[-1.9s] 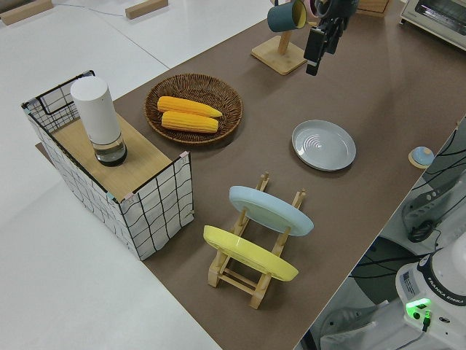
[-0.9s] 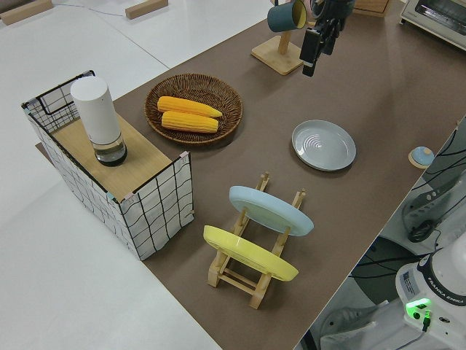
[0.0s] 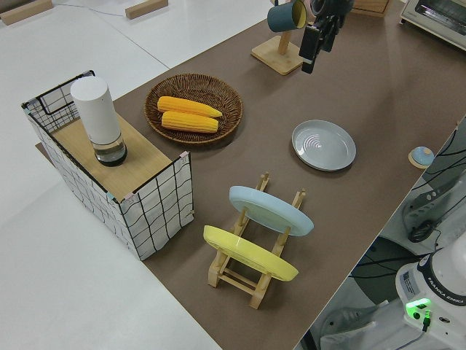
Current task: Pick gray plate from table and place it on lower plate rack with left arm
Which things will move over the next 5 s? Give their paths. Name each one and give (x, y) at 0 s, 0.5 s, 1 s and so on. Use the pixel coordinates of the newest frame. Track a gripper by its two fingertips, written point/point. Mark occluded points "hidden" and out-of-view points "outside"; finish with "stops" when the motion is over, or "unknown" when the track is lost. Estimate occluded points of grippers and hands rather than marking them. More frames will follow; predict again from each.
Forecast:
gray plate: (324, 145) (324, 145) (324, 145) (324, 145) (324, 145) (324, 145) (324, 145) (323, 145) (323, 145) (322, 145) (314, 138)
black robot gripper: (307, 71)/(325, 50) (304, 72)/(322, 51) (300, 73)/(319, 52) (301, 99)/(318, 78) (301, 126)/(318, 105) (301, 150)/(317, 129) (301, 165)/(315, 145) (303, 166)/(313, 151) (306, 166)/(311, 156) (308, 165)/(310, 161) (303, 150)/(305, 146)

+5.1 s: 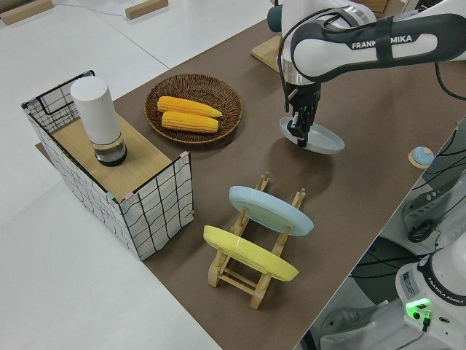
gray plate: (312, 136) (303, 149) (295, 162) (291, 166) (288, 169) (285, 171) (285, 174) (286, 176) stops
black robot gripper: (302, 146)/(304, 142) (297, 150)/(299, 146) (292, 154)/(293, 150) (291, 155)/(292, 152) (290, 156)/(291, 152) (289, 157)/(291, 153) (294, 146)/(297, 136) (300, 133)/(304, 118) (305, 115)/(310, 96) (307, 67)/(314, 47) (294, 65)/(313, 46)

